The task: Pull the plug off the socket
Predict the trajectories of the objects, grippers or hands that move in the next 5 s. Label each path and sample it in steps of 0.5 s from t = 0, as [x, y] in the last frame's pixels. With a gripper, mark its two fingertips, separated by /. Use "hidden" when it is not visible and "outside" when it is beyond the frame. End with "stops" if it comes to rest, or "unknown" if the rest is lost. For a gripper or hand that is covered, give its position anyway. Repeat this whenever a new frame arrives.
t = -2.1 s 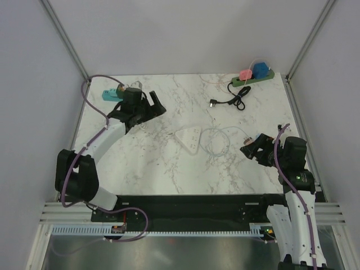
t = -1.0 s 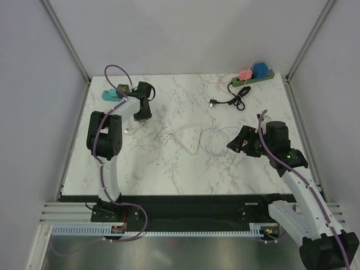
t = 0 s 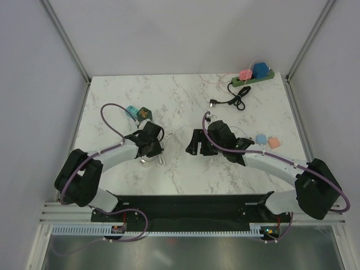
teal power strip: [138, 117] [143, 121] [144, 123] [144, 123] [144, 123] [146, 123] [150, 122] [150, 134] [158, 141] stops
dark green cube adapter: [145, 115] [147, 121] [147, 125] [147, 125] [147, 125] [148, 125] [151, 125] [148, 140] [153, 147] stops
bundled white cord: [155, 156] [156, 163] [156, 165] [156, 165] [156, 165] [154, 164] [158, 167] [163, 181] [167, 187] stops
robot's left gripper: [160, 153]/[160, 153] [146, 163]/[162, 155] [141, 131]/[156, 121] [141, 127]/[156, 118] [142, 128]/[153, 123] [143, 128]/[155, 123] [147, 128]/[159, 123] [143, 143]/[155, 140] [149, 149]/[161, 148] stops
robot's right gripper: [187, 150]/[200, 150] [178, 150]/[192, 150] [170, 155]/[184, 153] [161, 159]/[174, 156] [152, 157]/[164, 153] [159, 153]/[159, 153] [160, 156]/[163, 156] [169, 147]/[178, 146] [162, 125]/[174, 128] [156, 132]/[165, 135] [155, 134]/[159, 135]

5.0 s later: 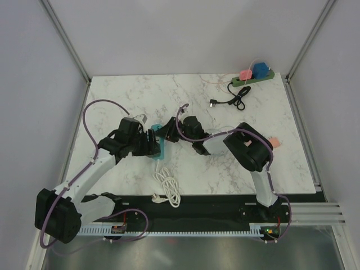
dark green cube adapter: [153, 149] [149, 151] [149, 151] [147, 146] [130, 143] [132, 142] [132, 142] hidden hidden hidden hidden
robot's left gripper: [148, 151]/[160, 150] [142, 154]/[154, 152] [142, 154]/[154, 152] [143, 148]/[156, 147] [123, 146]/[134, 141] [128, 145]/[139, 140] [124, 141]/[139, 133] [143, 143]/[158, 139] [150, 148]/[164, 148] [157, 144]/[160, 144] [156, 144]/[160, 144]
robot's right gripper: [155, 134]/[158, 136] [153, 137]/[156, 138] [155, 137]/[157, 139] [155, 136]/[159, 138] [161, 136]/[164, 138] stops

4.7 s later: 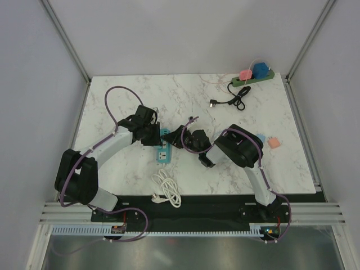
teal power strip: [164, 146] [163, 146] [163, 146] [163, 146] [163, 146] [163, 146] [162, 146] [159, 142] [162, 128] [169, 121] [173, 117]
small teal plug: [157, 143] [157, 140] [156, 136] [153, 135] [143, 138] [133, 145] stops
bundled white cord: [167, 188] [167, 188] [167, 188] [167, 188] [167, 188] [167, 188] [167, 188] [167, 186] [165, 174] [165, 165] [165, 160]
robot's left gripper: [156, 144]/[161, 144] [155, 142]/[160, 142] [155, 138]/[159, 138] [154, 136]/[158, 136] [137, 139]/[142, 138] [125, 145]/[138, 143] [127, 140]/[143, 136] [136, 135]/[151, 131] [138, 133]/[152, 129] [140, 133]/[153, 130] [143, 134]/[156, 130]
robot's right gripper: [162, 138]/[165, 139] [161, 138]/[164, 139] [161, 138]/[164, 139] [161, 138]/[164, 139] [161, 138]/[164, 139] [161, 138]/[164, 139] [161, 138]/[164, 139] [154, 135]/[157, 137] [161, 118]/[166, 120] [167, 108]/[173, 111] [183, 99]/[197, 103]

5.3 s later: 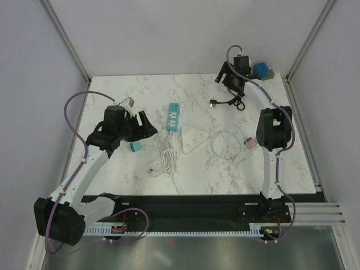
green power strip: [253, 78] [253, 78] [253, 78] [253, 78] [255, 83] [245, 99] [239, 107] [238, 109] stops
pink plug: [245, 74] [245, 74] [245, 74] [245, 74] [250, 82] [242, 98] [236, 106] [234, 108] stops
blue cube adapter: [260, 70] [260, 70] [260, 70] [260, 70] [262, 74] [252, 88] [245, 96] [244, 97] stops
bundled black cord: [234, 98] [234, 98] [234, 98] [233, 99] [228, 110] [212, 132] [205, 142] [205, 143] stops
white triangular power strip: [192, 139] [192, 139] [192, 139] [192, 139] [192, 139] [188, 145] [184, 153] [183, 155] stops
robot's left gripper: [143, 134]/[156, 130] [146, 134]/[158, 131] [148, 136]/[159, 132] [147, 135]/[159, 132] [147, 135]/[158, 132] [147, 135]/[158, 132] [150, 137]/[161, 134] [165, 143]/[177, 143] [204, 123]/[208, 123] [223, 120]/[224, 120] [216, 127]/[221, 127]
robot's right gripper: [216, 81]/[229, 88] [238, 95]/[244, 99] [240, 97]/[246, 101] [239, 101]/[240, 102] [237, 112]/[237, 112] [218, 135]/[218, 135] [205, 147]/[208, 148] [215, 119]/[228, 123] [239, 123]/[252, 130] [243, 119]/[261, 126] [236, 116]/[253, 124]

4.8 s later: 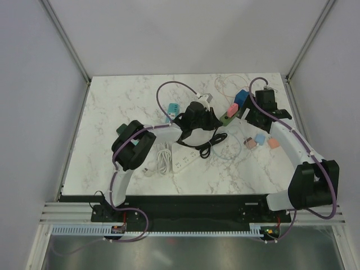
green power strip: [237, 110] [237, 110] [237, 110] [237, 110] [237, 110] [237, 110] [236, 113] [235, 115] stops
pink plug: [232, 110] [232, 110] [232, 111] [232, 111] [232, 111] [232, 112] [232, 114] [232, 117] [232, 118] [231, 116] [237, 113]
bundled black cord: [205, 145] [205, 145] [205, 145] [205, 145] [206, 145] [206, 145] [207, 148] [209, 153] stops
robot's left gripper: [222, 124]/[222, 124] [214, 127]/[222, 128] [218, 126]/[223, 127] [220, 127]/[221, 127] [221, 128]/[222, 128] [222, 128]/[223, 128] [220, 130]/[222, 130] [224, 122]/[227, 121] [228, 124]/[228, 124] [230, 124]/[230, 124] [231, 125]/[231, 125]
robot's right gripper: [240, 116]/[257, 124] [230, 112]/[246, 120] [225, 106]/[241, 113] [227, 108]/[237, 113] [229, 110]/[236, 115] [233, 112]/[236, 114] [232, 113]/[235, 115] [233, 119]/[236, 121] [231, 120]/[234, 121] [230, 117]/[233, 119] [232, 109]/[235, 111]

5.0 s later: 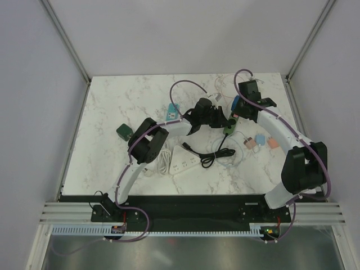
pink plug: [237, 113] [270, 126] [270, 127] stops
robot's left gripper: [230, 125]/[230, 125] [230, 129]/[231, 129] [231, 129]/[231, 129] [231, 129]/[232, 129] [232, 125]/[234, 125] [236, 117]/[238, 117] [233, 121]/[235, 121] [233, 119]/[235, 119] [233, 116]/[233, 116] stops
robot's right gripper: [237, 111]/[240, 113] [275, 124]/[277, 127] [266, 125]/[268, 127] [264, 123]/[275, 136] [257, 112]/[272, 122] [243, 105]/[258, 112] [229, 102]/[244, 107] [231, 101]/[247, 106] [231, 99]/[246, 105] [233, 101]/[246, 106] [233, 102]/[245, 107]

